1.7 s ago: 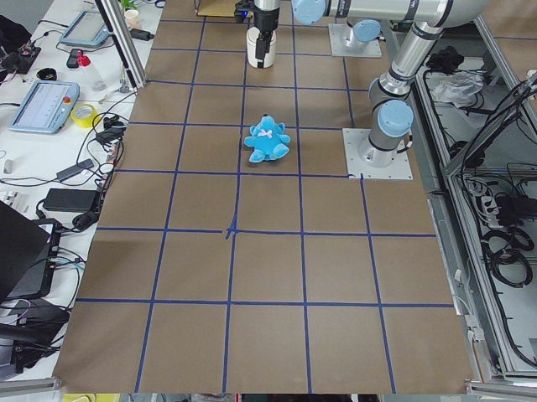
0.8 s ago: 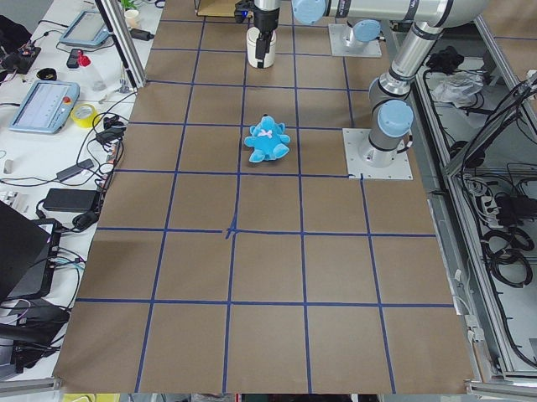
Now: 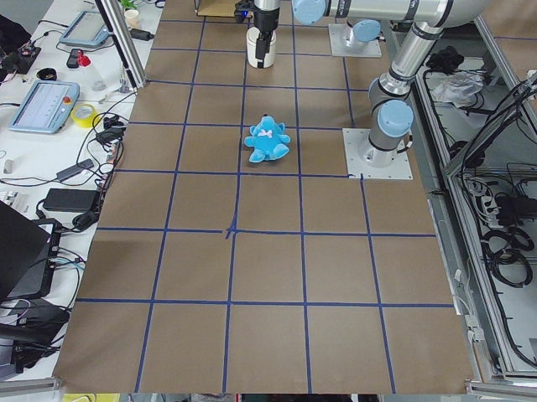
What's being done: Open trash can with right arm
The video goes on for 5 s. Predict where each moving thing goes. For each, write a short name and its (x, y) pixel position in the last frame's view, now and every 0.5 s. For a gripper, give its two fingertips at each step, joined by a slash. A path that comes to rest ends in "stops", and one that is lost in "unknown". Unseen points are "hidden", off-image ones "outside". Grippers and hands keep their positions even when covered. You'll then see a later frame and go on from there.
robot's right gripper: outside outside outside outside outside outside outside outside outside (262, 5)/(262, 5) (262, 15)/(262, 15)

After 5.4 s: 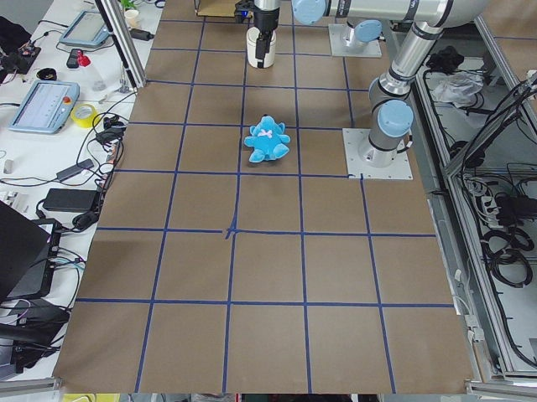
robot's right gripper: (262, 19)/(262, 19) (263, 24)/(263, 24) (263, 26)/(263, 26) (263, 27)/(263, 27) (263, 28)/(263, 27) (262, 27)/(262, 27) (257, 17)/(257, 14) (251, 3)/outside outside stops

